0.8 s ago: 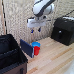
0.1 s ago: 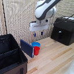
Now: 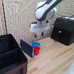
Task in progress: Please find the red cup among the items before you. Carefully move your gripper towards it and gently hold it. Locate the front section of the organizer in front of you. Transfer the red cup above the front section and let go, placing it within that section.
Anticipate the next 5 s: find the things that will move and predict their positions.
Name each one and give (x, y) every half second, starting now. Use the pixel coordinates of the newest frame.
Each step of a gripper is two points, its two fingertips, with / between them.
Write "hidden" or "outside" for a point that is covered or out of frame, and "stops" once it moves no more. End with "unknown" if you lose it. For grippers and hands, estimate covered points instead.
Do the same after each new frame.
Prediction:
red cup: (37, 51) (37, 51) (37, 51) (37, 51) (37, 51) (37, 48) (39, 41) (40, 35) (34, 34) (28, 35) (19, 42)
gripper: (43, 35)/(37, 36) (44, 40)/(38, 41) (44, 45)/(38, 47) (44, 50)/(38, 52) (43, 51)/(39, 52) (41, 50)/(41, 50) (42, 41)/(42, 41) (43, 36)/(43, 36) (39, 33)/(39, 33) (32, 35)/(32, 35) (24, 41)/(23, 41)

